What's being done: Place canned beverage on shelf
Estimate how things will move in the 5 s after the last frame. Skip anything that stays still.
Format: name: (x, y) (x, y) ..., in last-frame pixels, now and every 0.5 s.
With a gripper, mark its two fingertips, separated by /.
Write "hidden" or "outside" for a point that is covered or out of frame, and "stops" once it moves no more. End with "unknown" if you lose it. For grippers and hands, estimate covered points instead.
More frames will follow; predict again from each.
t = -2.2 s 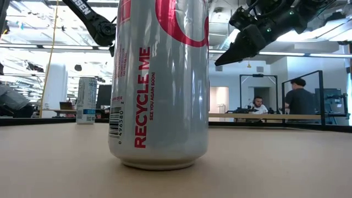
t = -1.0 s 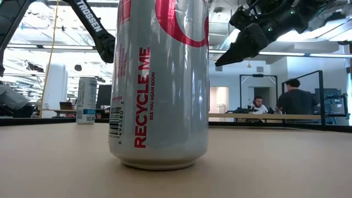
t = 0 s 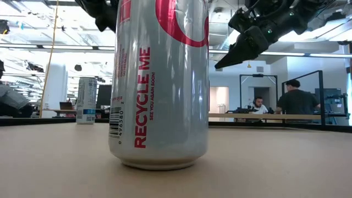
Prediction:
silver Diet Coke can: hidden (224, 74) (239, 104) (238, 104) (237, 104) (237, 104) (237, 104) (237, 104) (237, 104) (240, 99) (234, 85)
robot's left gripper: (176, 66)/(171, 59) (232, 65)/(238, 62) (247, 93)/(254, 93) (245, 84)/(255, 86) (235, 65)/(240, 66) (169, 47)/(170, 54) (146, 49)/(153, 50) (143, 52)/(152, 51) (143, 53)/(152, 51) (143, 53)/(152, 52) (142, 56)/(151, 54)
robot's right gripper: (217, 66)/(215, 69) (235, 59)/(231, 65) (243, 58)/(237, 64) (244, 60)/(238, 65) (249, 54)/(242, 60) (246, 56)/(239, 65) (237, 73)/(234, 78) (232, 82)/(229, 86) (232, 85)/(230, 87) (237, 74)/(233, 77) (230, 62)/(228, 64)

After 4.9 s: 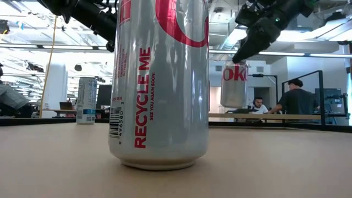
silver Diet Coke can: (234, 84) (233, 92) (232, 93) (232, 93) (232, 93) (232, 93) (231, 94) (229, 94) (228, 95) stops
robot's right gripper: (232, 62)/(230, 65) (230, 73)/(230, 75) (228, 75)/(228, 78) (223, 67)/(224, 68) (232, 58)/(228, 64) (242, 77)/(241, 78) (232, 78)/(232, 78) (231, 77)/(231, 77) (230, 91)/(230, 91) (228, 89)/(228, 89) (227, 87)/(227, 87)

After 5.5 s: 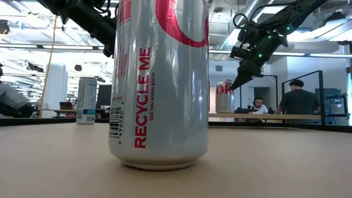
silver Diet Coke can: (159, 81) (159, 81) (159, 81) (159, 81) (159, 81) (159, 81) (159, 81) (159, 81) (159, 81) (159, 81) (175, 76)
robot's left gripper: (139, 63)/(147, 61) (139, 62)/(147, 60) (140, 62)/(148, 60) (145, 60)/(149, 55) (148, 57)/(150, 51) (149, 54)/(149, 46) (149, 52)/(149, 42) (151, 49)/(148, 40) stops
robot's right gripper: (231, 90)/(231, 90) (229, 88)/(229, 88) (228, 86)/(228, 86) (231, 82)/(231, 82) (213, 38)/(213, 38) outside outside outside outside/(146, 4) outside/(137, 23) outside/(142, 29)

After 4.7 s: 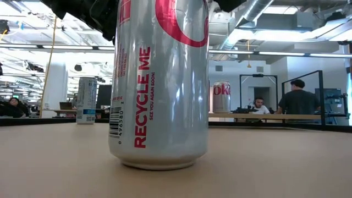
silver Diet Coke can: (159, 81) (186, 72) (213, 62) (236, 58) (243, 76) (235, 91) (229, 94) stops
robot's left gripper: (150, 50)/(147, 40) (150, 50)/(146, 40) (150, 51)/(147, 43) (151, 50)/(149, 43) (151, 52)/(152, 46) (150, 53)/(152, 47) (150, 53)/(152, 48) (149, 55)/(151, 50) (149, 55)/(150, 50) (150, 53)/(149, 51) (150, 54)/(148, 53)
robot's right gripper: outside/(140, 27) outside/(146, 26) outside/(163, 4) (242, 20)/(226, 33) (243, 51)/(238, 54) (231, 71)/(230, 75) (224, 78)/(226, 81) (224, 78)/(227, 83) (225, 63)/(229, 71) (278, 38)/(283, 51) (337, 41)/outside

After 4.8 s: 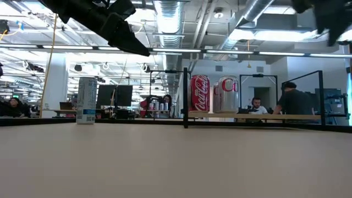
slim white and pink can: hidden hidden hidden hidden hidden (332, 81) (291, 72) (261, 76) (251, 87) (247, 92) (248, 92)
robot's left gripper: (150, 54)/(148, 52) (150, 54)/(148, 52) (151, 52)/(150, 49) (152, 50)/(152, 46) (152, 49)/(153, 44) (152, 49)/(153, 45) (152, 51)/(152, 47) (151, 51)/(152, 48) (150, 54)/(151, 51) stops
robot's right gripper: (321, 36)/(334, 46) outside outside outside outside outside (290, 45)/(291, 48) (260, 60)/(258, 60) (252, 75)/(251, 75) (249, 77)/(247, 77) (250, 77)/(248, 78)

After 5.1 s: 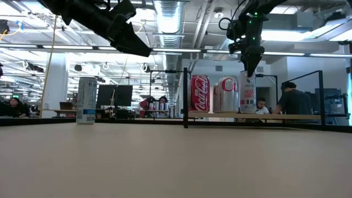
robot's left gripper: (149, 55)/(150, 52) (149, 55)/(150, 53) (149, 56)/(150, 53) (147, 55)/(148, 51) (119, 33)/outside (55, 37)/(31, 19) (52, 33)/(36, 21) (34, 23)/outside outside outside outside
robot's right gripper: (250, 77)/(248, 78) (249, 77)/(247, 77) (248, 71)/(246, 70) (247, 33)/(245, 41) outside outside outside outside (120, 12)/(127, 23) (191, 45)/(191, 48) (210, 52)/(211, 55)

